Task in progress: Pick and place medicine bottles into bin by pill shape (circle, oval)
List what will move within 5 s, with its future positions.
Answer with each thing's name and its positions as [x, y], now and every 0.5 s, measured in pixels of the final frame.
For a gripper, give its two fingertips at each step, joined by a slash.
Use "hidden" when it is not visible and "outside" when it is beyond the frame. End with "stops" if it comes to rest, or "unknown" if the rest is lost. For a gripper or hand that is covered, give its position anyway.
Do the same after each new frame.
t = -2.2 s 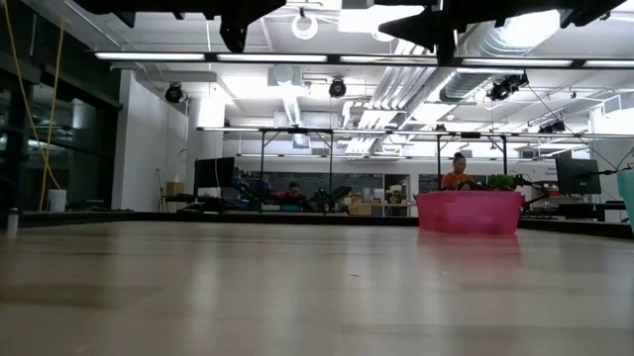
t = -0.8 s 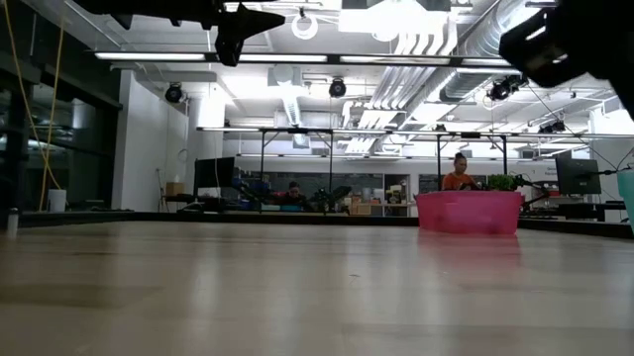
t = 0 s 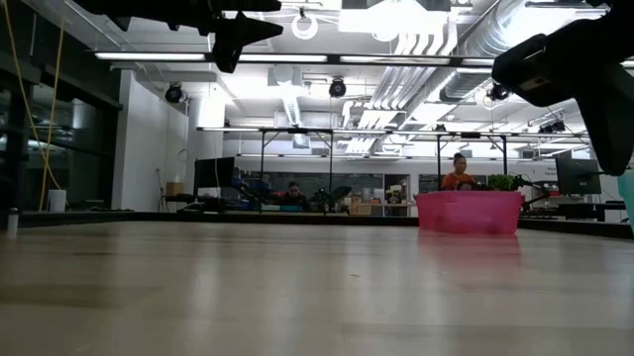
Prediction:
clear medicine bottle with white cap: hidden hidden hidden [632, 214] [613, 204] [530, 127] [446, 49] [396, 3] hidden [435, 112] [461, 192]
robot's left gripper: [284, 30]/[283, 11] [284, 30]/[283, 11] [284, 30]/[283, 11] [284, 30]/[283, 11] [284, 30]/[283, 11] [284, 30]/[283, 11] [283, 35]/[284, 20] outside stops
robot's right gripper: outside/[616, 171] outside/[632, 171] outside outside/[621, 185] outside/[616, 185] outside/[623, 147] [470, 64]/[470, 75] outside outside [459, 124]/[466, 126] [459, 183]/[465, 183]

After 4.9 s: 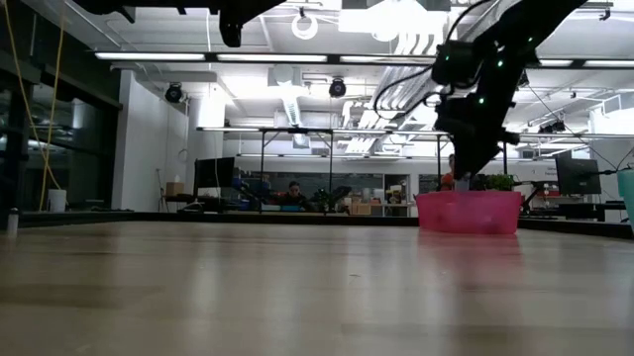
clear medicine bottle with white cap: [462, 189] [457, 212] [453, 215] stops
robot's left gripper: outside outside [286, 12]/outside stops
robot's right gripper: [458, 178]/[465, 178] [452, 192]/[465, 191] [412, 105]/[421, 119] [408, 4]/[402, 37] outside/[402, 30] [420, 14]/[413, 52] outside/[520, 3] outside/[609, 110] outside/[592, 176] outside/[631, 175] [560, 134]/[542, 140]

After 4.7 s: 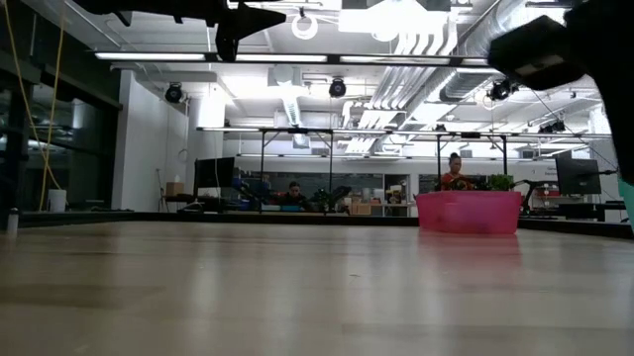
clear medicine bottle with pills: hidden [444, 99] [368, 6] [370, 19] [407, 92] [457, 166] hidden hidden hidden hidden hidden
robot's left gripper: [286, 16]/outside [286, 16]/outside [287, 14]/outside [287, 9]/outside [287, 9]/outside [287, 9]/outside [287, 9]/outside [286, 8]/outside outside outside [203, 17]/[203, 17]
robot's right gripper: outside [459, 84]/[455, 94] outside/[382, 7] outside/[381, 2] [417, 84]/[419, 86] [467, 174]/[473, 174] [467, 190]/[477, 192] [432, 141]/[446, 148] outside/[431, 21] outside outside

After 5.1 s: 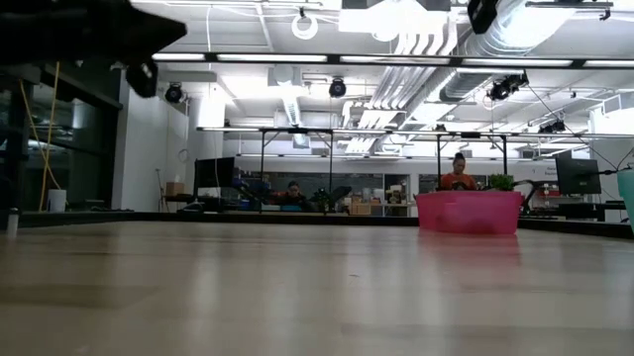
robot's left gripper: [191, 27]/[191, 27] [176, 73]/[176, 73] [176, 76]/[176, 76] [175, 73]/[175, 73] [165, 92]/[165, 92] [162, 76]/[162, 76] stops
robot's right gripper: outside outside outside [509, 35]/[509, 35] [501, 85]/[501, 85] [497, 91]/[497, 91] stops

